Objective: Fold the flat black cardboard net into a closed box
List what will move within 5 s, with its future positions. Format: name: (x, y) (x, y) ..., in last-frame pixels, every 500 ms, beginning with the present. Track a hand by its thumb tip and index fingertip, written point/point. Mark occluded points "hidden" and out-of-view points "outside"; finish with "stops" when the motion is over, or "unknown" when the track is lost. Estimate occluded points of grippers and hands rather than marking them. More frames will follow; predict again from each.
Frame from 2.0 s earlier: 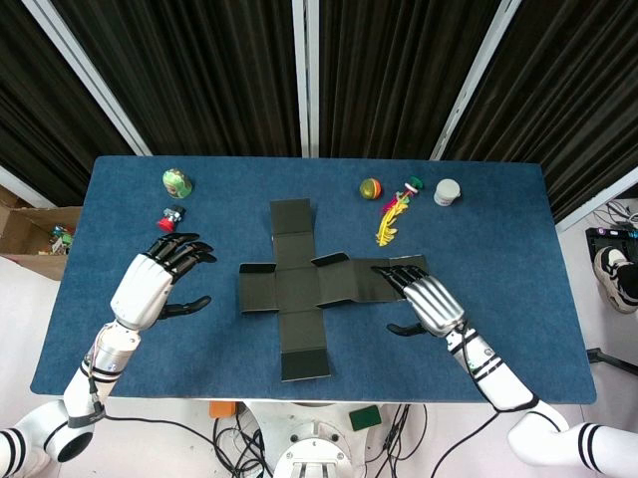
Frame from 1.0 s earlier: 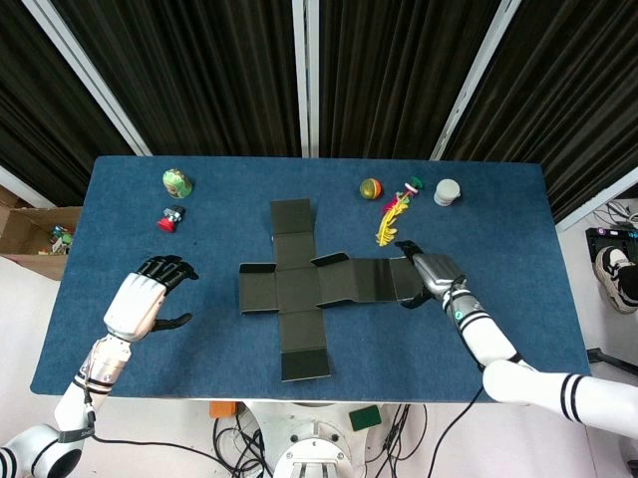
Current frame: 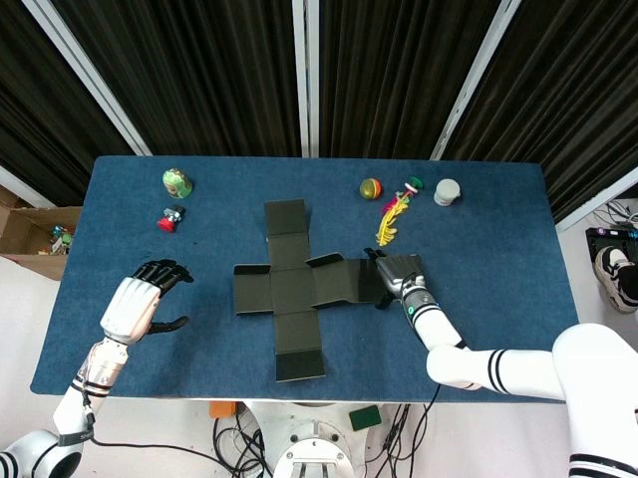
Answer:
black cardboard box net: (310, 285) (306, 285) (305, 280) (307, 279) (307, 280) (309, 281) (306, 288) (303, 291) (302, 291) (299, 285) (294, 284)
left robot hand: (187, 319)/(193, 280) (185, 319)/(190, 280) (189, 320)/(197, 274) (206, 312)/(216, 254) (233, 301)/(241, 241) (248, 307)/(259, 243) (262, 312)/(266, 248) (266, 321)/(271, 259) (269, 326)/(276, 270) (269, 322)/(273, 273) (265, 321)/(269, 275)
right robot hand: (377, 306)/(367, 253) (369, 304)/(358, 256) (369, 298)/(355, 249) (371, 296)/(355, 246) (369, 296)/(350, 247) (366, 292)/(340, 245) (348, 290)/(316, 248) (332, 291)/(300, 253) (316, 293)/(282, 257) (311, 287)/(269, 249) (318, 280)/(279, 245)

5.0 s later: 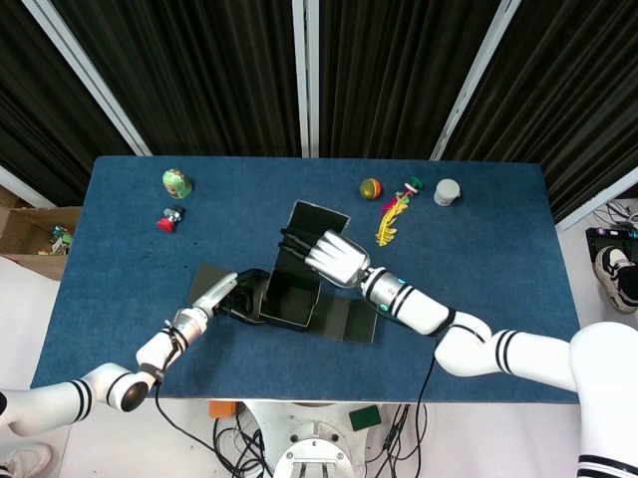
black cardboard box net: (294, 284) (283, 272) (266, 247) (260, 236) (264, 240) (262, 250) (266, 265) (264, 276) (270, 276) (278, 279) (286, 277)
left robot hand: (264, 321)/(269, 275) (256, 315)/(257, 269) (246, 296)/(234, 255) (246, 288)/(230, 251) (256, 296)/(241, 258) (257, 307)/(246, 262) (262, 318)/(254, 270) (267, 328)/(255, 280) (264, 328)/(261, 278) (265, 327)/(268, 277) (267, 325)/(274, 274)
right robot hand: (318, 280)/(279, 245) (339, 285)/(301, 234) (383, 281)/(369, 216) (374, 274)/(364, 210) (324, 268)/(302, 207) (312, 280)/(273, 234) (308, 297)/(264, 263) (309, 307)/(268, 277) (310, 313)/(285, 292) (317, 320)/(296, 302) (322, 317)/(306, 303)

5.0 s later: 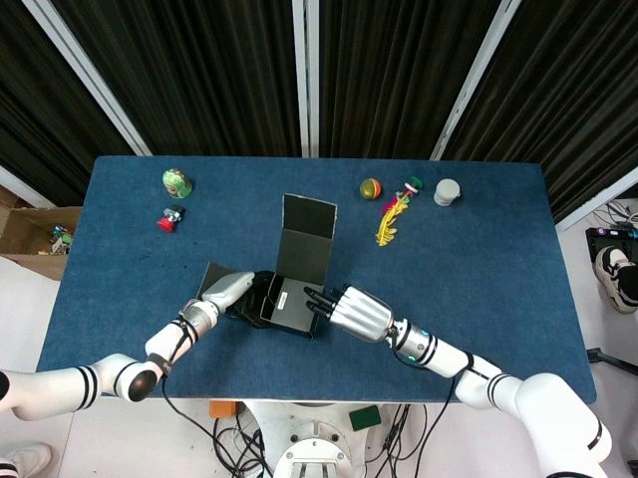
right robot hand: (322, 318)/(306, 304) (321, 312)/(306, 298) (319, 314)/(296, 294) (321, 316)/(292, 294) (321, 317)/(293, 296) (321, 319)/(296, 302) (322, 318)/(302, 300) (324, 318)/(305, 299) (321, 319)/(296, 301) (321, 317)/(293, 297) (320, 320)/(303, 306)

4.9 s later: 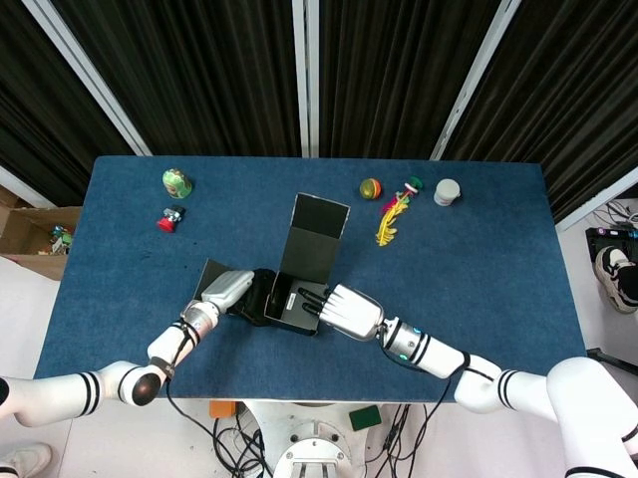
black cardboard box net: (290, 277) (291, 275) (292, 276) (288, 274) (285, 277) (279, 288) (278, 291) (278, 291) (275, 284) (273, 247) (291, 209)
left robot hand: (266, 325)/(276, 273) (266, 324)/(276, 273) (266, 324)/(276, 273) (265, 324)/(275, 273) (267, 322)/(273, 273) (265, 317)/(261, 263) (247, 303)/(245, 249) (240, 296)/(237, 242) (235, 296)/(232, 241) (229, 290)/(227, 246) (230, 309)/(230, 283)
right robot hand: (320, 320)/(303, 306) (318, 321)/(302, 309) (318, 321)/(303, 310) (316, 320)/(301, 308) (325, 314)/(299, 293) (352, 307)/(313, 271) (363, 318)/(341, 260) (346, 317)/(333, 258) (328, 321)/(315, 263) (304, 298)/(310, 246) (314, 266)/(331, 220)

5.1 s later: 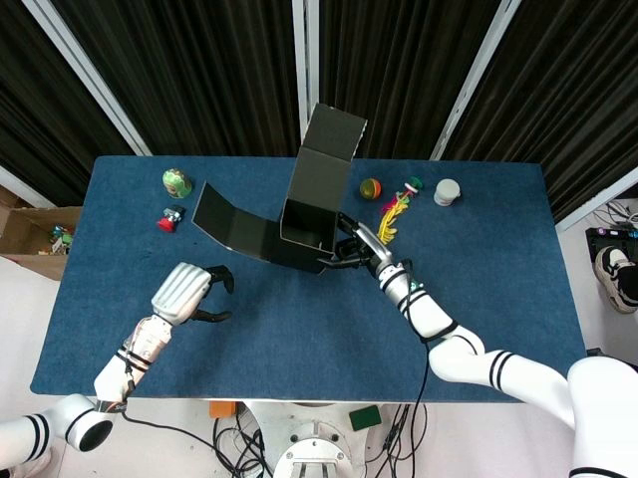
black cardboard box net: (295, 202) (301, 229) (300, 238) (297, 243) (298, 247) (296, 252) (294, 258) (297, 263) (296, 266) (294, 269) (296, 264)
left robot hand: (231, 314)/(231, 292) (236, 277)/(234, 242) (263, 282)/(268, 248) (268, 287)/(278, 254) (272, 292)/(287, 259) (272, 301)/(292, 270) (273, 312)/(292, 288) (273, 313)/(293, 295) stops
right robot hand: (318, 260)/(337, 215) (324, 288)/(337, 238) (317, 297)/(327, 246) (314, 302)/(323, 251) (314, 304)/(323, 253) (314, 307)/(320, 256) (316, 311)/(320, 260) (318, 316)/(323, 265) stops

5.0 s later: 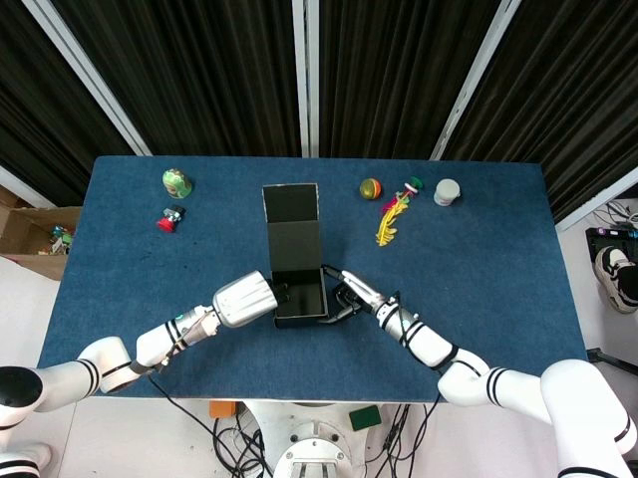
black cardboard box net: (296, 264) (302, 252) (303, 243) (306, 245) (307, 246) (307, 246) (308, 244) (307, 238) (308, 251) (306, 282) (294, 281)
left robot hand: (275, 313)/(289, 297) (252, 303)/(279, 281) (234, 293)/(251, 249) (242, 303)/(240, 247) (254, 306)/(253, 246) (269, 303)/(271, 242) (283, 302)/(284, 243) (289, 298)/(285, 244) (287, 307)/(285, 250) (284, 304)/(283, 250) (273, 299)/(269, 247)
right robot hand: (318, 321)/(322, 267) (325, 307)/(329, 254) (320, 303)/(328, 245) (337, 305)/(340, 246) (370, 301)/(368, 236) (383, 299)/(381, 234) (388, 298)/(386, 234) (389, 290)/(389, 237) (356, 255)/(358, 214) (298, 263)/(294, 231) (307, 298)/(297, 259)

